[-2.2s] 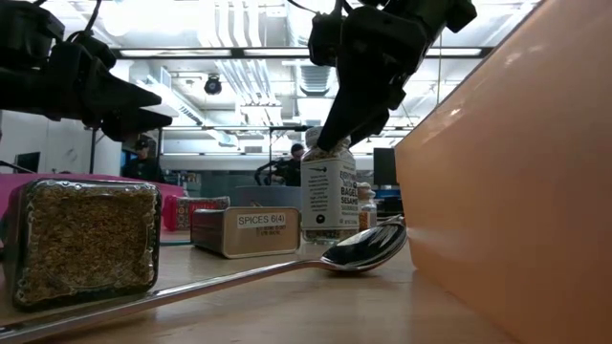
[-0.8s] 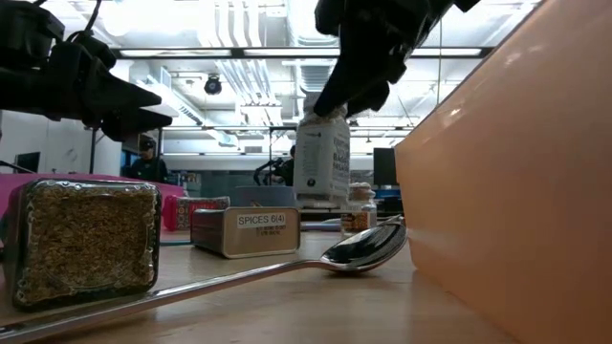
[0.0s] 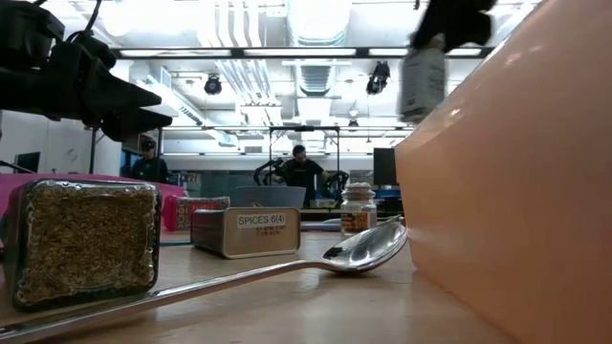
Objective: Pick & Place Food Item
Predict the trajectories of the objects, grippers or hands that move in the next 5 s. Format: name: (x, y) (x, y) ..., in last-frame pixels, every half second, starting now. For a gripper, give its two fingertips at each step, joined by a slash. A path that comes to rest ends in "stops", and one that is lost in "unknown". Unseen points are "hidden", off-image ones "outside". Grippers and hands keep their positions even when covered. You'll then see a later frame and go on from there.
robot's right gripper: (419, 49)/(427, 63) (487, 76)/(503, 82) (532, 120)/(556, 123) (536, 147)/(566, 146) (533, 169)/(562, 167) (528, 169)/(564, 167) (507, 148)/(544, 148) (429, 87)/(452, 98) (368, 93)/(375, 107) (340, 114)/(344, 126) (344, 165)/(348, 170)

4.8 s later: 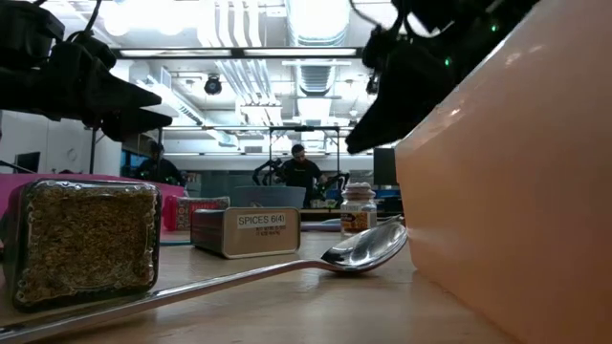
small orange-labeled spice jar: (359, 210) (359, 210) (359, 210) (359, 210) (358, 210) (354, 204) (366, 147) hidden hidden hidden hidden
robot's right gripper: (346, 146)/(349, 154) (344, 186)/(349, 188) (349, 195)/(354, 197) (351, 197)/(355, 199) (354, 199)/(355, 200) (349, 188)/(351, 190) (366, 127)/(370, 135) (437, 95)/(445, 104) (475, 118)/(489, 123) (484, 172)/(502, 174) (484, 185)/(502, 188)

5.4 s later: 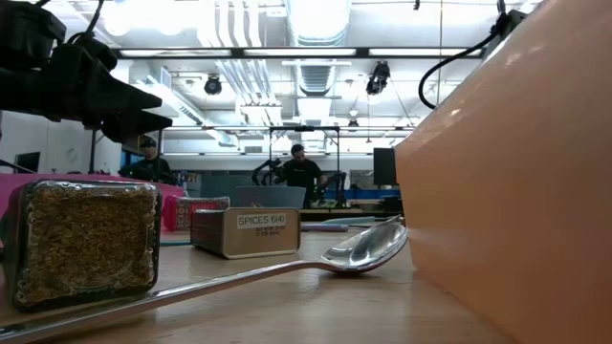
robot's right gripper: (486, 189)/(509, 193) (473, 172)/(496, 178) (417, 101)/(432, 113) (372, 88)/(381, 106) (323, 108)/(342, 125) (289, 134)/(326, 153) (253, 145)/(301, 165) (184, 164)/(248, 183) (199, 187)/(265, 194) (196, 205)/(265, 212) (197, 237)/(266, 240)

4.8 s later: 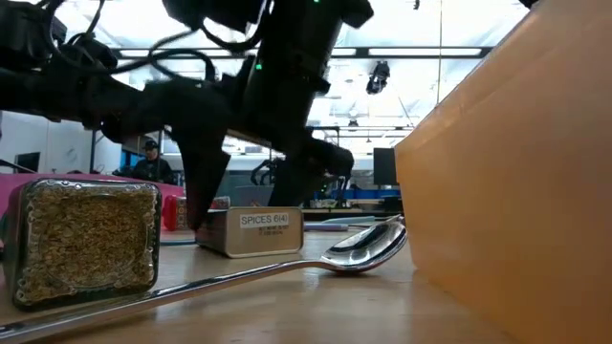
green spice tin: (250, 231) (258, 229) (263, 221) (261, 190) (270, 133) (282, 79) (287, 63) (285, 95) (287, 126) (288, 156) (289, 180)
robot's right gripper: (197, 227)/(266, 232) (204, 236)/(264, 238) (209, 236)/(262, 239) (206, 189)/(257, 195) (215, 120)/(264, 124) (229, 49)/(273, 67) outside/(272, 37) (261, 63)/(280, 90) (261, 99)/(279, 121) (261, 120)/(279, 141) (259, 152)/(277, 166)

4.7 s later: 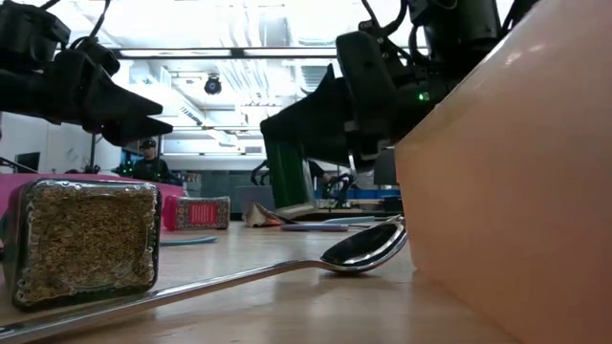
green spice tin: (289, 168) (289, 187) (292, 199) (301, 198) stops
robot's right gripper: (261, 131)/(277, 148) (254, 164)/(272, 177) (264, 182)/(284, 196) (263, 175)/(283, 191) (257, 141)/(276, 162) (269, 93)/(287, 121) (289, 55)/(297, 76) (325, 131)/(280, 111) (329, 147)/(282, 127) (344, 153)/(287, 133) (341, 188)/(281, 168)

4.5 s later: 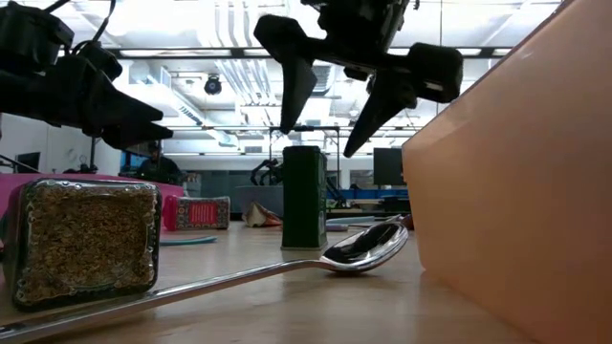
green spice tin: (304, 198) (303, 197) (301, 197) (299, 196) (294, 179) (286, 83) (372, 63) (425, 64) (456, 65) hidden hidden
robot's right gripper: (344, 153)/(287, 133) (341, 188)/(281, 168) (329, 187)/(285, 173) (321, 182)/(297, 175) (316, 164)/(295, 159) (309, 72)/(300, 76) (363, 37)/(363, 47) (419, 45)/(422, 51) (456, 52)/(465, 54) (494, 95)/(507, 95) (517, 128)/(533, 127)

